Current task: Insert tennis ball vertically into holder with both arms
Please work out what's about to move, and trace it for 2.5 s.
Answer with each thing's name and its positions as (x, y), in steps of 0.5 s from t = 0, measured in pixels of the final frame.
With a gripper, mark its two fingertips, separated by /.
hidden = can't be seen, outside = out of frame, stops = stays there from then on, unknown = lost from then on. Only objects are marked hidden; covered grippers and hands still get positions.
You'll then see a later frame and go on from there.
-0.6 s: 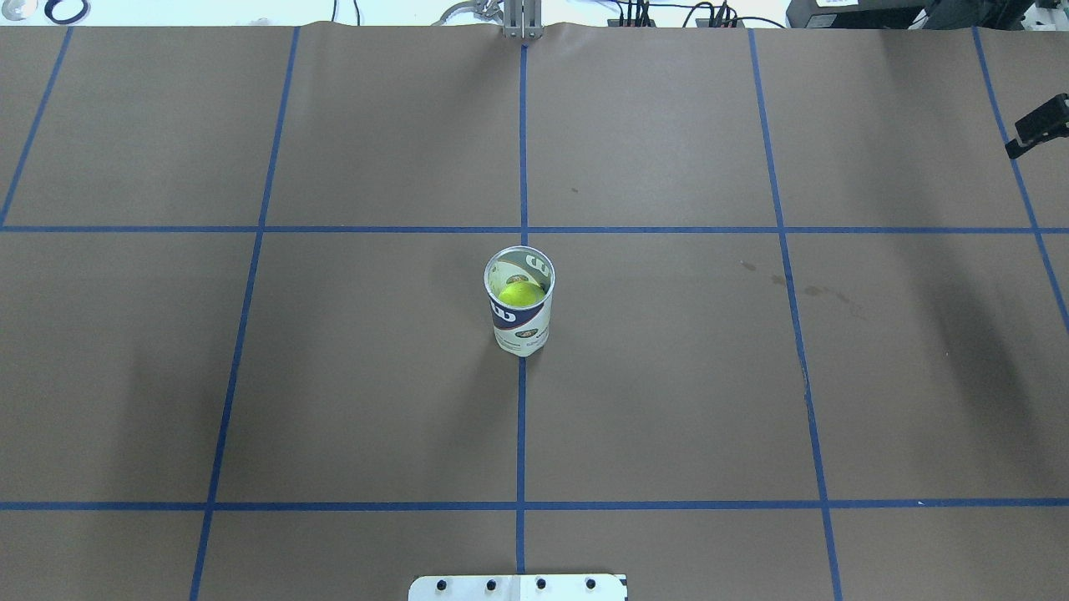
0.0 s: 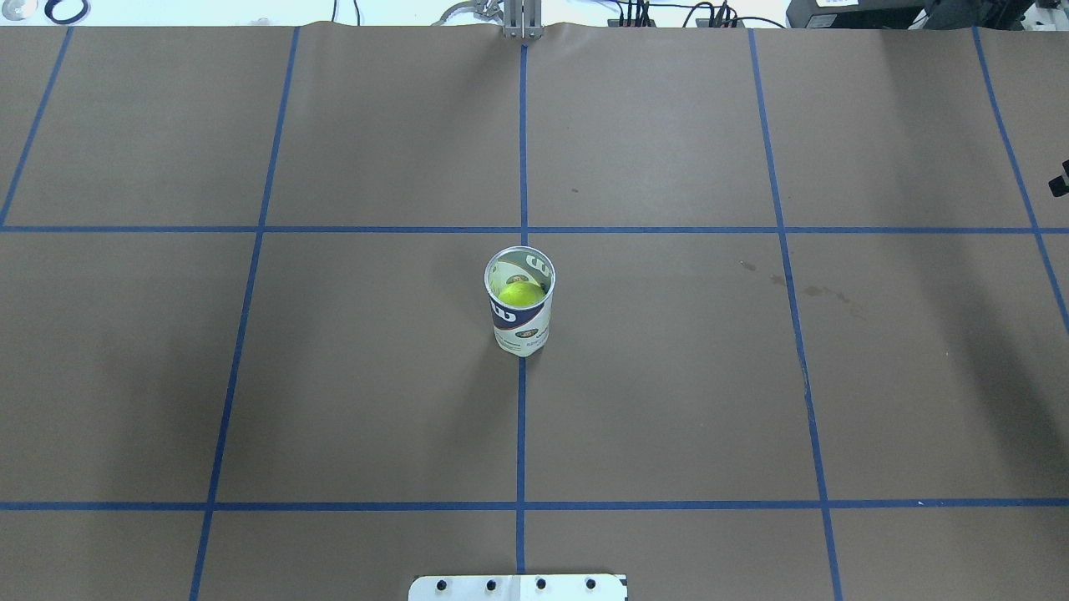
robot's right gripper: (1052, 190)/outside (1057, 198)/outside (1057, 199)/outside (1059, 207)/outside (1066, 219)/outside (1067, 224)/outside

